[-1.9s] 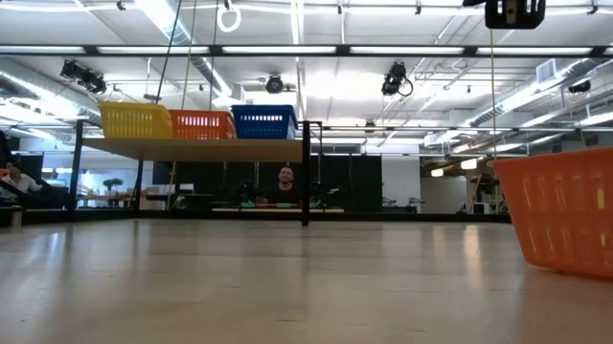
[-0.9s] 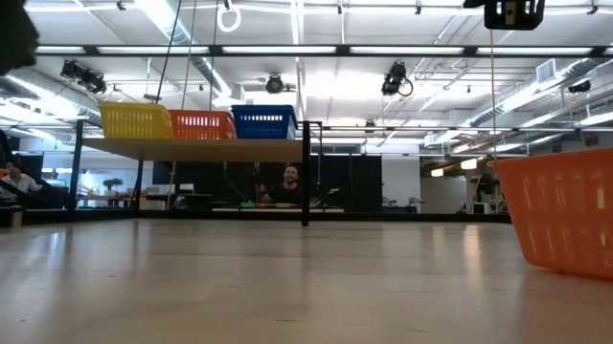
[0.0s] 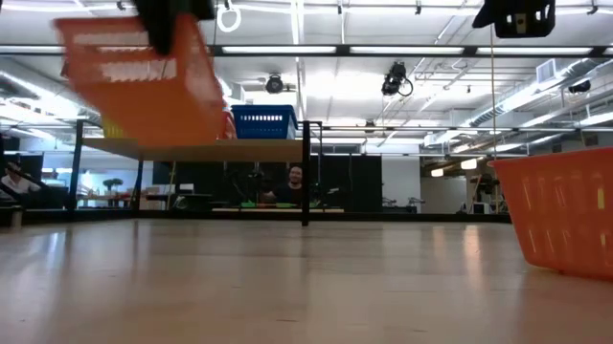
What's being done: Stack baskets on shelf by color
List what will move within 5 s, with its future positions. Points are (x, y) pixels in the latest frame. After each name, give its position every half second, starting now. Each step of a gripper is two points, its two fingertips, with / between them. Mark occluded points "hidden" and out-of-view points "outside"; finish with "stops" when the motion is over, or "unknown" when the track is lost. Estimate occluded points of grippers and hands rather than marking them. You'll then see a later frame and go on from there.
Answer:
orange plastic basket: (144, 80) (202, 50) (234, 44) (223, 73) (220, 81) (213, 76) (200, 66) (185, 66) (197, 85) (202, 96) (202, 110)
robot's left gripper: (163, 58)/(162, 57) (237, 20)/(237, 20) (253, 38)/(253, 38) (236, 69)/(236, 69) (235, 72)/(235, 72) (228, 62)/(228, 62) (223, 50)/(223, 50) (196, 51)/(196, 51) (213, 75)/(212, 75) (216, 93)/(216, 93) (217, 94)/(216, 92)
robot's right gripper: outside/(476, 29) (428, 26)/(437, 48) (419, 35)/(423, 52) (413, 53)/(420, 66) (411, 63)/(420, 75) (412, 65)/(420, 76) (412, 65)/(421, 76) (413, 67)/(421, 78) stops

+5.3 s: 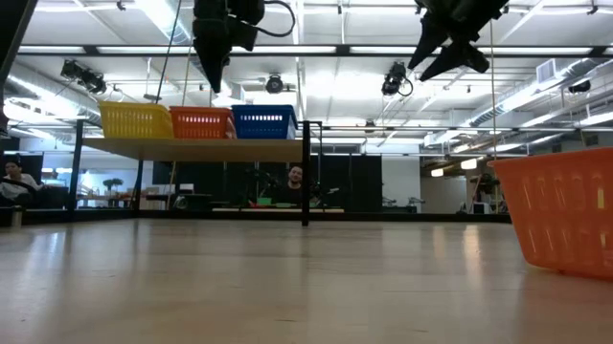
robot's left gripper: (216, 94)/(216, 92) (246, 49)/(248, 46) outside outside outside outside outside outside outside outside outside
robot's right gripper: (410, 69)/(420, 80) (403, 57)/(412, 71) (437, 21)/(440, 40) outside/(434, 17) outside/(482, 19) (529, 23)/(528, 53) (484, 1)/(486, 31) outside outside outside outside

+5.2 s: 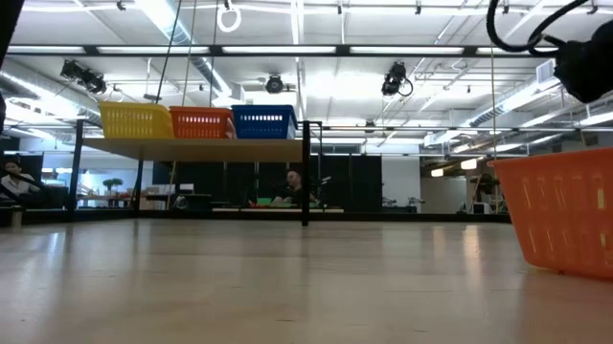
yellow plastic basket: hidden hidden hidden (511, 206) (481, 195) (497, 194) (494, 207) (491, 204) (476, 198) (426, 186) (395, 187)
orange plastic basket: (567, 212) (567, 212) (564, 212) (558, 211) stops
robot's right gripper: outside outside outside (532, 191)/(565, 201) (488, 184)/(508, 196) (514, 174)/(524, 186) (547, 137)/(553, 155) (569, 184)/(573, 198) (534, 206)/(535, 206) (449, 191)/(453, 193) (416, 178)/(432, 188)

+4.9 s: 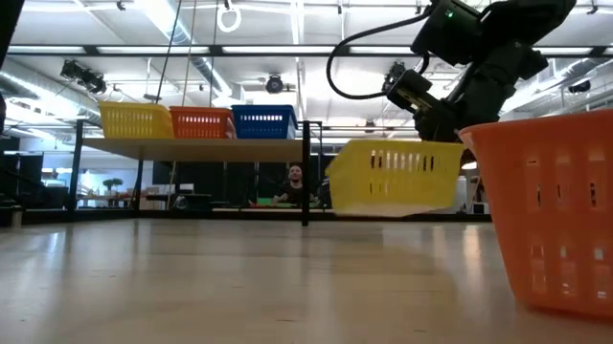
yellow plastic basket: (394, 177) (397, 207) (398, 207) (398, 207) (398, 207) (398, 207) (392, 177) (380, 125) (317, 44) (275, 17) (238, 24)
robot's left gripper: outside outside (367, 12)/outside (379, 101)/(403, 76) (423, 122)/(452, 99) (429, 171)/(457, 158) (409, 209)/(414, 208) (397, 105)/(398, 104) (323, 33)/(324, 32) (278, 14)/(278, 14) (247, 12)/(247, 12)
robot's right gripper: (421, 179)/(430, 186) (409, 136)/(438, 164) (448, 94)/(471, 120) (455, 57)/(469, 88) (463, 11)/(468, 47) outside/(476, 37) outside/(475, 36) outside/(474, 36) (472, 0)/(473, 38) (457, 25)/(463, 56) (439, 39)/(448, 68)

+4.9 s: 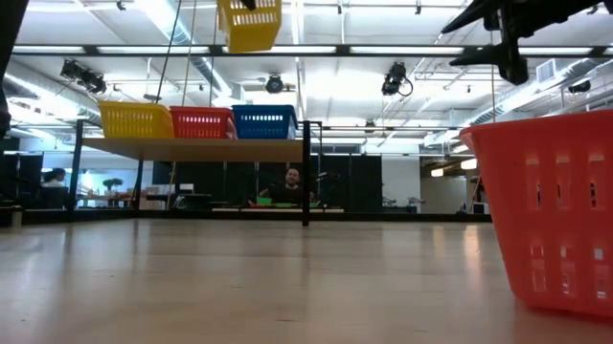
yellow plastic basket: (250, 18) (191, 45) (171, 65) (152, 85) (140, 101) (138, 108) (136, 116) stops
robot's left gripper: (253, 11)/(253, 11) (190, 39)/(190, 39) (137, 73)/(137, 73) (134, 89)/(133, 89) (136, 90)/(134, 90) (137, 89)/(135, 89) (185, 49)/(186, 46) outside outside outside outside
robot's right gripper: (441, 35)/(449, 65) (437, 48)/(447, 75) (432, 59)/(444, 83) (431, 59)/(442, 83) (431, 59)/(442, 84) (431, 58)/(442, 83) (425, 58)/(433, 87) (416, 24)/(417, 61) (461, 0)/(459, 48) outside/(455, 31) outside/(461, 27)

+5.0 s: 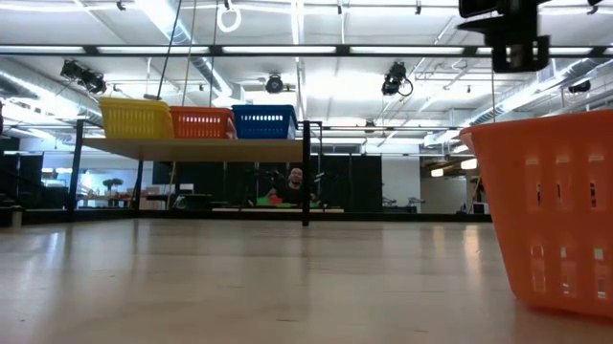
robot's right gripper: outside/(461, 27) outside outside outside outside outside outside outside outside outside (520, 207)/(556, 222)

